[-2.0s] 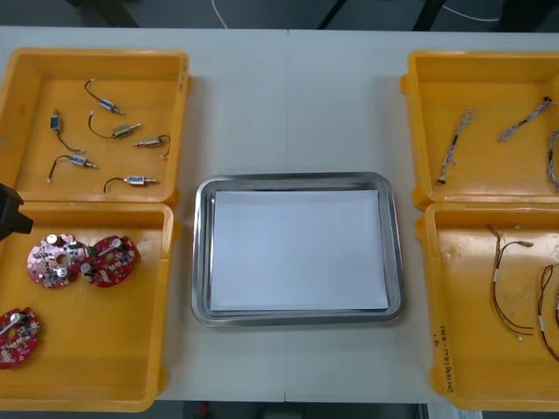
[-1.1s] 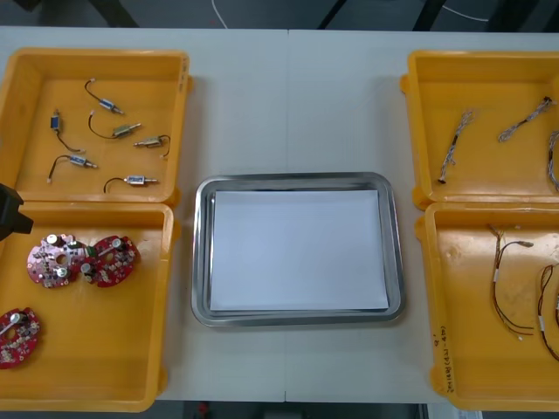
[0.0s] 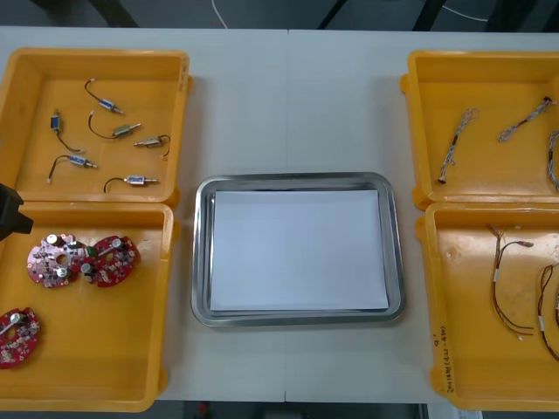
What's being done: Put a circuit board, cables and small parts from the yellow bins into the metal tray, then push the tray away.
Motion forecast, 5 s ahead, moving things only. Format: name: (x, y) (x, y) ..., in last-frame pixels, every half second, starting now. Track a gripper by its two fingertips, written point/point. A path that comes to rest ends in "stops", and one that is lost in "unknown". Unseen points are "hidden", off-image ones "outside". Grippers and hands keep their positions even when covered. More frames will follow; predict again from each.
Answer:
robot's left gripper: (28, 229)/outside (28, 229)/outside (28, 229)/outside (28, 229)/outside (31, 228)/outside (6, 226)/outside outside (1, 262)/outside (15, 293)/outside (20, 304)/outside (26, 308)/outside

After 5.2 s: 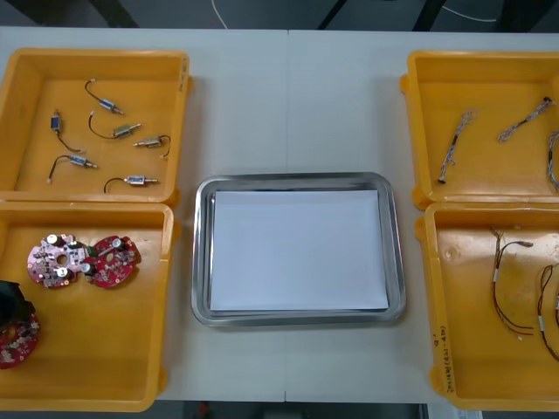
red round circuit board: (12, 338) (12, 338) (12, 338) (9, 338) (7, 341) (30, 313) (61, 278) (91, 244) (141, 244) (192, 244) (217, 254)
red, black and yellow cable: (557, 306) (557, 306) (557, 306) (557, 306) (557, 306) hidden hidden hidden hidden (556, 203) (555, 203)
robot's left gripper: (29, 309)/outside (26, 317)/outside (28, 317)/outside (19, 319)/(12, 324) (18, 325)/(11, 330) (5, 310)/outside (37, 257)/(29, 259) (106, 231)/(99, 231) (148, 228)/(141, 227) (208, 240)/(202, 237) (264, 252)/(258, 248)
robot's right gripper: outside (557, 300)/outside (550, 303)/outside (545, 306)/outside (551, 308)/outside (554, 306)/(555, 306) outside outside outside outside outside

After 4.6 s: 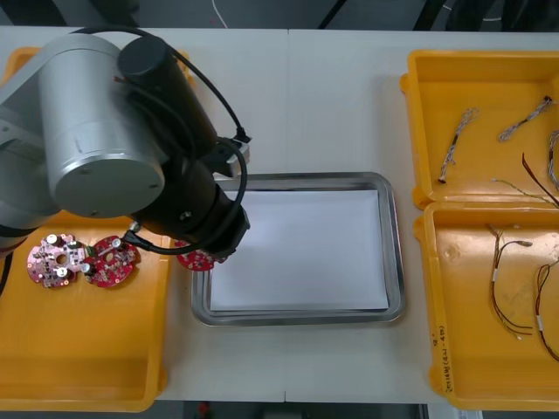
red round circuit board: (202, 244) (221, 256) (241, 268) (247, 274) (249, 279) stops
red, black and yellow cable: (556, 203) (555, 203) (555, 203) (553, 204) (551, 206) (550, 207) (513, 203) (456, 212) (414, 229) (378, 247) (341, 265)
robot's left gripper: (223, 241)/(217, 238) (266, 257)/(260, 254) (267, 270)/(261, 268) (267, 278)/(261, 275) (278, 288)/(253, 273) (273, 264)/(244, 254) (229, 208)/(197, 205) (187, 153)/(156, 160) (134, 133)/(104, 145) (97, 133)/(69, 149) (86, 132)/(62, 150)
robot's right gripper: outside outside outside outside outside outside (527, 223)/(528, 223) (471, 224)/(471, 223) (391, 247)/(391, 246) (357, 267)/(358, 267) (357, 269)/(357, 269)

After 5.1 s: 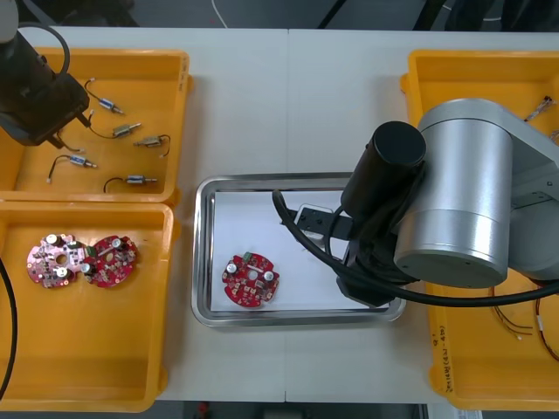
red, black and yellow cable: (341, 264) (329, 260) (320, 260) (321, 269) stops
small blue solenoid with wire: (74, 162) (74, 162) (74, 162) (74, 162) (74, 162) (69, 152) (71, 137) (88, 123) (144, 129) (199, 149) (226, 175)
robot's left gripper: (86, 128)/(63, 147) (82, 133)/(63, 152) (90, 152)/(70, 169) (92, 158)/(72, 175) (90, 165)/(84, 170) (89, 163)/(83, 169) (72, 137)/(64, 142) (97, 126)/(88, 131) (149, 132)/(139, 134) (210, 163)/(200, 164) (239, 192)/(230, 192)
robot's right gripper: (356, 268)/(357, 268) (348, 267)/(348, 267) (335, 257)/(336, 257) (329, 275)/(329, 275) (335, 284)/(340, 268) (341, 287)/(349, 258) (340, 226)/(355, 198) (399, 162)/(420, 135) (470, 108)/(499, 93) (529, 91)/outside outside

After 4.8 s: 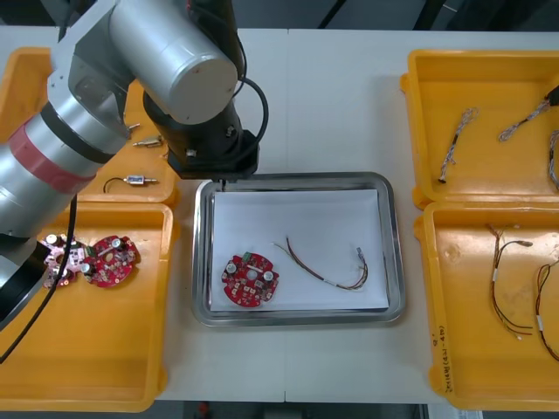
small blue solenoid with wire: (224, 168) (230, 184) (233, 194) (232, 200) (232, 205) stops
robot's left gripper: (232, 180)/(222, 180) (242, 204)/(232, 203) (242, 212)/(234, 211) (242, 221)/(233, 221) (251, 224)/(223, 221) (229, 178)/(198, 180) (179, 120)/(148, 128) (128, 120)/(96, 126) (102, 119)/(71, 121) (86, 102)/(57, 108) (75, 96)/(48, 102)
robot's right gripper: (550, 104)/outside outside outside outside outside (534, 146)/outside (530, 160)/(557, 160) (531, 167)/(557, 168) (527, 171)/(554, 171) (532, 169)/(548, 169) (536, 168)/(536, 168)

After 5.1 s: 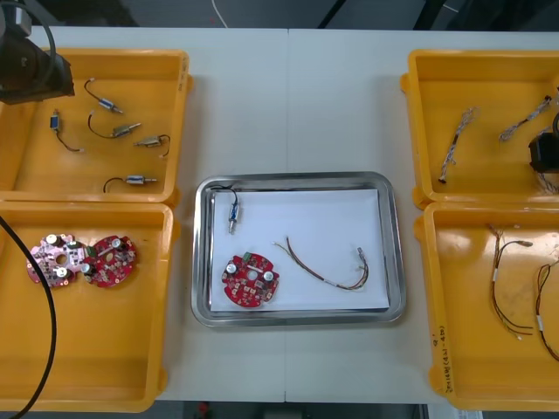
black and white twisted cable: (546, 160) (556, 130) (557, 101) (488, 121) (418, 140) (364, 159) (325, 181) (322, 200) (327, 215) (328, 219) (328, 220)
small blue solenoid with wire: (59, 128) (59, 128) (59, 128) (59, 128) (59, 128) (61, 126) (39, 110) (42, 98) (61, 88) (106, 88) (135, 101)
robot's left gripper: (72, 95)/(44, 100) (69, 103)/(43, 108) (71, 120)/(46, 125) (78, 122)/(53, 127) (77, 123)/(56, 127) (69, 124)/(61, 125) (45, 110)/(36, 111) (38, 99)/(28, 100) (69, 85)/(58, 85) (118, 84)/(108, 82) (146, 95)/(136, 94)
robot's right gripper: (534, 169)/(535, 169) (557, 145)/(557, 145) outside (518, 95)/(518, 95) (430, 149)/(430, 149) (384, 170)/(384, 170) (344, 185)/(344, 185) (334, 199)/(334, 199) (339, 219)/(339, 219) (340, 233)/(340, 207) (350, 236)/(349, 208)

